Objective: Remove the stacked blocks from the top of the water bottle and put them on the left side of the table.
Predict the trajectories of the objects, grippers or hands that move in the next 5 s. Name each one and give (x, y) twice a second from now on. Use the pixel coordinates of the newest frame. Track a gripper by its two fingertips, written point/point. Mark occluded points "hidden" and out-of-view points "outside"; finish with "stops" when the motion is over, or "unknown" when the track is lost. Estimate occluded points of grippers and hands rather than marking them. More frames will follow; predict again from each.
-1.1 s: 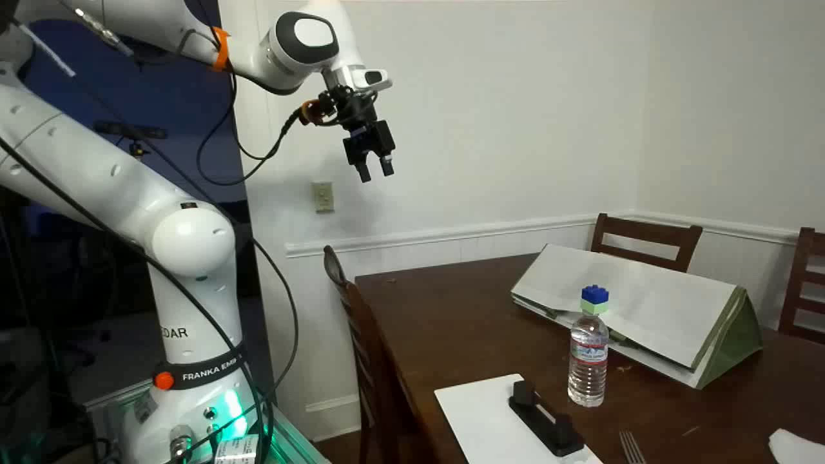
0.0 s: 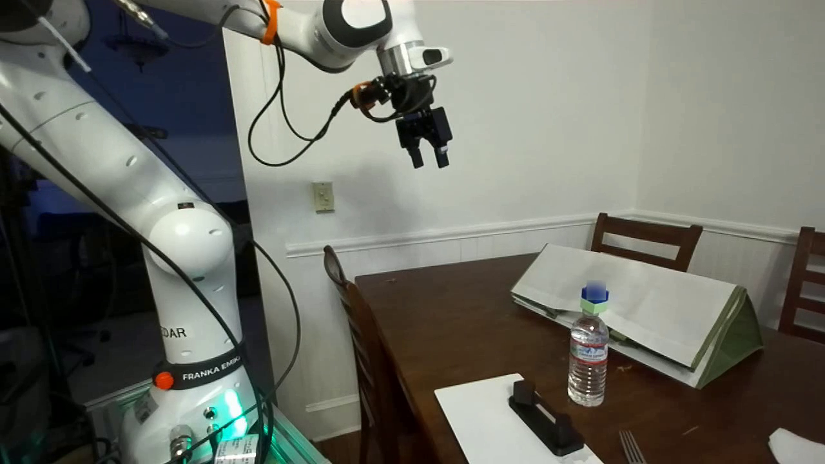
stacked blue and green blocks: (594, 300) (594, 300) (594, 300) (594, 300) (594, 300) (594, 300) (594, 300) (594, 300) (594, 297) (595, 289) (558, 270)
gripper: (446, 167)/(423, 168) (501, 198)/(475, 191) (523, 223)/(496, 211) (524, 226)/(497, 214) (543, 254)/(516, 237) (580, 271)/(548, 253) (601, 288)/(566, 269) (608, 302)/(573, 282) (600, 306)/(581, 295) (606, 302)/(591, 294) (574, 265)/(560, 260)

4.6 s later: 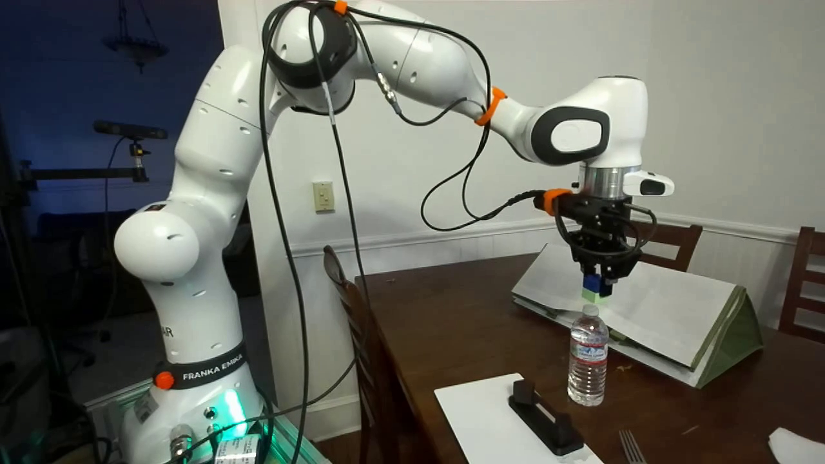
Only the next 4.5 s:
stacked blue and green blocks: (596, 287) (548, 265) (516, 272) (494, 293) (516, 301) (527, 307) (527, 311) (533, 323) (538, 330) (538, 331)
gripper: (605, 296)/(590, 289) (562, 262)/(549, 257) (513, 278)/(503, 274) (498, 298)/(489, 294) (521, 302)/(514, 297) (531, 312)/(524, 306) (530, 315)/(524, 309) (536, 327)/(530, 321) (541, 333)/(535, 327) (542, 327)/(528, 316)

